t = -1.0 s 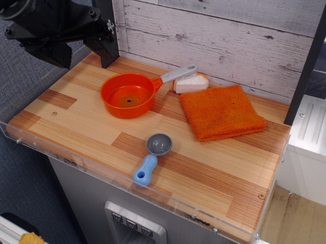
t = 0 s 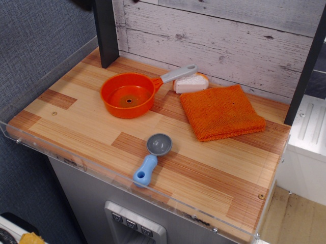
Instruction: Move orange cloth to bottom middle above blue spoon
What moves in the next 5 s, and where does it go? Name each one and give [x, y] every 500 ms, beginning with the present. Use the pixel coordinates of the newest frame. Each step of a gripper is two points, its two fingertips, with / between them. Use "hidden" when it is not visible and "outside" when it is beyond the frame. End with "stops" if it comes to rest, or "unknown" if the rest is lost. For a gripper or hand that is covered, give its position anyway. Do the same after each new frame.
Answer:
orange cloth: [221, 113] [221, 113] [221, 113] [221, 113] [221, 113] [213, 114] [206, 115] [177, 121] [148, 127] [145, 127] [132, 132]
orange pan with gray handle: [137, 93] [137, 93] [137, 93] [137, 93] [137, 93] [137, 93] [137, 93] [132, 90] [128, 87] stops
gray spoon with blue handle: [153, 158] [153, 158] [153, 158] [153, 158] [153, 158] [153, 158] [153, 158] [138, 159] [122, 160] [121, 161] [117, 163]
black robot gripper: [87, 10]/[136, 2] [140, 44]/[184, 41] [171, 79]/[213, 78] [196, 97]/[235, 99] [203, 110]/[238, 114] [194, 113]/[229, 119] [186, 116]/[220, 123] [156, 122]/[191, 126] [127, 128]/[161, 130] [123, 129]/[158, 130] [111, 135]/[148, 138]

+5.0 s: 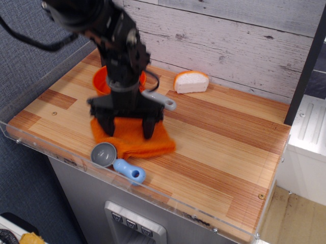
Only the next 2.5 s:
black robot gripper: [111, 135]/[148, 138] [125, 100]/[164, 102] [134, 55]/[177, 54] [141, 16]/[186, 13] stops

